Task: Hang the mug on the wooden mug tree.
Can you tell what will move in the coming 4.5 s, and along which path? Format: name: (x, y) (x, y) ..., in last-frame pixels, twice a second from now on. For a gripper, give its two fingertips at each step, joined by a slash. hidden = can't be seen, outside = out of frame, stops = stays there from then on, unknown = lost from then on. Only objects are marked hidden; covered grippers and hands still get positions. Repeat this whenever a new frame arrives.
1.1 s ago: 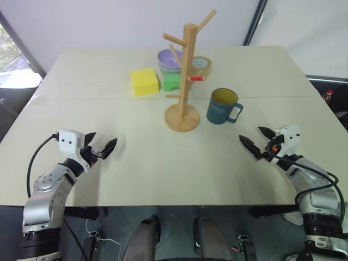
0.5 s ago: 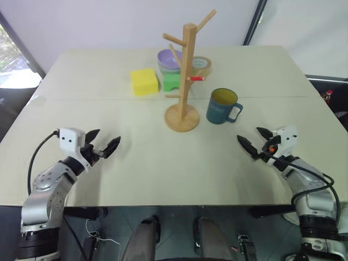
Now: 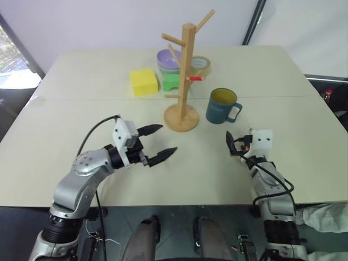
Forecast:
teal mug with yellow interior: (223, 107) (224, 107) (224, 109) (224, 110) (219, 109) (198, 108) (200, 98) (193, 99) stops
left gripper: (163, 126)/(177, 147) (168, 128)/(181, 151) (167, 128)/(180, 151) (166, 128)/(179, 151) (140, 110)/(156, 129) (138, 95)/(154, 116) (140, 95)/(154, 118) (141, 95)/(156, 118) (137, 96)/(152, 118) (114, 109)/(133, 120)
right gripper: (227, 130)/(251, 129) (233, 123)/(250, 121) (235, 117)/(246, 115) (238, 111)/(242, 108) (234, 98)/(236, 95) (210, 91)/(212, 87) (212, 83)/(213, 79) (204, 85)/(207, 80) (207, 88)/(214, 75) (237, 102)/(246, 95)

